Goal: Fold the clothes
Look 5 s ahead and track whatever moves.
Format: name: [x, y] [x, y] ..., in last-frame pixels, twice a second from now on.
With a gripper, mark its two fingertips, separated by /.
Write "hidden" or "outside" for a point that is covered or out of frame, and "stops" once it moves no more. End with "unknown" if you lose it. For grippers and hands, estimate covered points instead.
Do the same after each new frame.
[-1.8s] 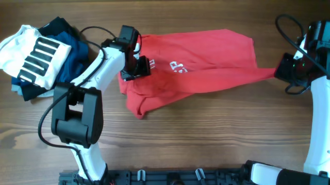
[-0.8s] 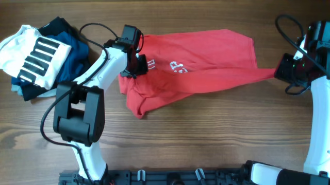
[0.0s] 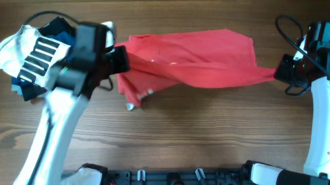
red T-shirt with white lettering: [188, 63] [187, 79] [188, 86] [197, 52] [186, 48] [176, 46] [177, 57] [176, 66] [175, 71] [174, 68] [174, 66]
robot's left gripper: [124, 58]/[124, 58] [85, 67]/[85, 67] [90, 37]/[90, 37] outside outside [116, 73]/[116, 73] [114, 95]/[114, 95] [97, 107]/[97, 107] [98, 102]/[98, 102] [99, 79]/[99, 79] [101, 75]/[101, 75]
robot's right gripper: [284, 75]/[284, 75] [306, 70]/[307, 70] [313, 52]/[313, 52] outside [308, 12]/[309, 12] [275, 55]/[275, 55] [259, 96]/[260, 96] [270, 108]/[271, 108] [270, 105]/[271, 105] [268, 87]/[269, 87] [253, 78]/[253, 78]

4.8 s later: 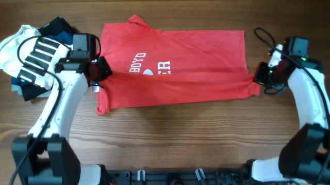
red T-shirt with white lettering: [174, 66] [174, 66] [174, 66] [174, 66] [174, 66] [174, 67] [176, 71] [178, 73] [180, 74] stops
robot's left gripper: [100, 73]/[100, 73] [101, 76]/[101, 76] [94, 78]/[105, 73] [98, 89]/[107, 85] [101, 95]/[111, 91] [105, 102]/[105, 102] [101, 108]/[101, 108] [99, 108]/[100, 108] [103, 112]/[110, 108] [110, 121]/[119, 117] [108, 120]/[117, 115]
robot's right gripper: [256, 79]/[257, 79] [254, 73]/[254, 73] [248, 74]/[259, 79] [244, 88]/[255, 93] [241, 90]/[250, 93] [246, 96]/[247, 96] [253, 103]/[253, 103] [259, 106]/[259, 106] stops

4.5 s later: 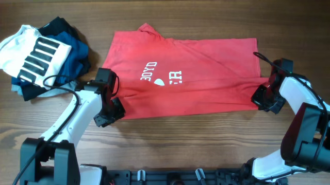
robot's left gripper: [110, 121]/[119, 117] [108, 120]/[117, 115] [108, 120]/[116, 115] [108, 120]/[108, 120] [78, 122]/[85, 117] [77, 119]/[83, 115] [90, 96]/[97, 92] [105, 89]/[115, 86] [118, 101]/[127, 98] stops
robot's right gripper: [260, 107]/[260, 107] [260, 107]/[260, 107] [260, 107]/[260, 107] [260, 107]/[260, 107] [260, 107]/[261, 107] [263, 112]/[263, 113] [265, 101]/[273, 108] [268, 100]/[275, 106] [273, 106]/[280, 112] [273, 106]/[281, 113] [276, 107]/[276, 107]

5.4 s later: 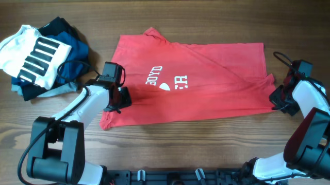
red T-shirt with white lettering: [185, 81] [184, 83] [182, 86] stops
robot's left gripper: [117, 104]/[126, 101] [118, 108]/[121, 108] [101, 104]/[124, 97] [102, 56]/[128, 51] [97, 47]/[118, 40] [107, 52]/[122, 48] [120, 57]/[121, 57] [118, 60]/[119, 60] stops
robot's right gripper: [282, 107]/[283, 107] [277, 116]/[278, 116] [280, 98]/[291, 108] [275, 88]/[287, 97] [272, 89]/[284, 97] [272, 91]/[284, 99] [273, 86]/[284, 93] [263, 45]/[282, 52] [245, 45]/[264, 49] [244, 47]/[261, 50] [254, 50]/[254, 50]

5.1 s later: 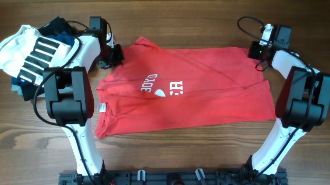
red T-shirt with white lettering: [182, 88] [182, 92] [183, 99] stops
robot's left gripper: [118, 62]/[118, 62] [114, 58]/[114, 58] [108, 76]/[108, 76] [105, 74]/[105, 74] [103, 77]/[107, 76] [98, 71]/[112, 67] [100, 74]/[114, 70] [106, 76]/[108, 75] [106, 68]/[106, 68] [102, 59]/[102, 59] [97, 66]/[109, 63]
robot's right gripper: [254, 50]/[254, 50] [264, 55]/[264, 55] [265, 75]/[265, 75] stops

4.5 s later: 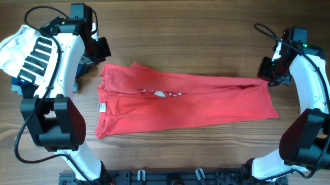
red T-shirt with white lettering: [181, 100] [181, 100] [181, 100] [182, 100] [182, 101] [182, 102] [185, 106] [186, 94] [185, 92] [185, 99] [185, 100]
robot's left gripper: [102, 59]/[102, 59] [97, 66]/[109, 63] [101, 72]/[114, 68] [109, 68]/[109, 68] [105, 59]/[105, 59] [103, 74]/[103, 74] [97, 87]/[97, 87] [101, 58]/[101, 58] [98, 50]/[98, 50] [99, 72]/[99, 72] [105, 71]/[105, 71]
robot's right gripper: [264, 77]/[264, 77] [264, 77]/[264, 78] [264, 77]/[264, 78] [264, 78]/[264, 78] [264, 78]/[264, 78] [266, 81]/[266, 81] [272, 78]/[272, 78] [284, 48]/[284, 49] [291, 46]/[291, 46] [286, 65]/[286, 65] [256, 57]/[266, 60]

